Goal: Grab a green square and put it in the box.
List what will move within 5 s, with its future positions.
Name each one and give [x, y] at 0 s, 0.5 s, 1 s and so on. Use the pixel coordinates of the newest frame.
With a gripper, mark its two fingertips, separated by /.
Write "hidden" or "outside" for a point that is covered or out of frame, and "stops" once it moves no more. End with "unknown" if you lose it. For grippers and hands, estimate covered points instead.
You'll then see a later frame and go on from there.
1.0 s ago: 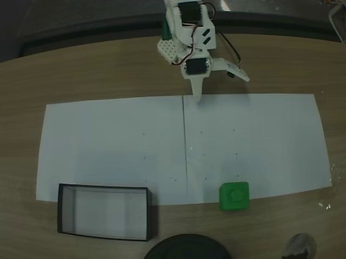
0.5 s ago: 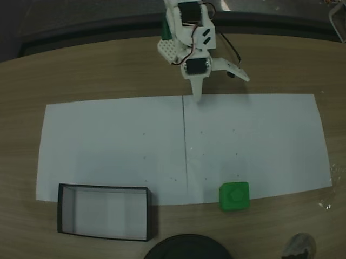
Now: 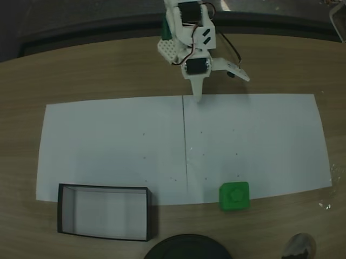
green square block: [234, 196] [234, 196] [234, 196] [234, 196] [234, 196] [234, 196] [234, 196] [235, 192] [210, 189] [101, 194] [106, 205]
white robot gripper: [197, 101]/[197, 98] [209, 99]/[203, 97] [230, 120]/[217, 106] [245, 171]/[231, 136] [236, 203]/[229, 167] [239, 212]/[232, 177] [237, 212]/[232, 181] [238, 205]/[233, 180] [211, 198]/[210, 177] [90, 194]/[105, 176] [98, 209]/[108, 193]

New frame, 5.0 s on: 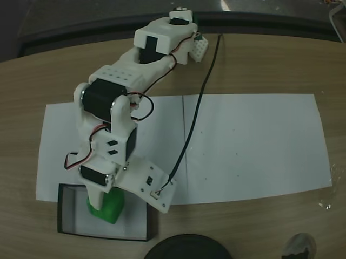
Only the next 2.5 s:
green square block: [106, 205] [106, 212] stops
white robot gripper: [98, 209]/[108, 193] [109, 201]/[114, 195] [170, 98]/[171, 94] [218, 21]/[215, 20] [209, 61]/[207, 58] [190, 111]/[190, 106]

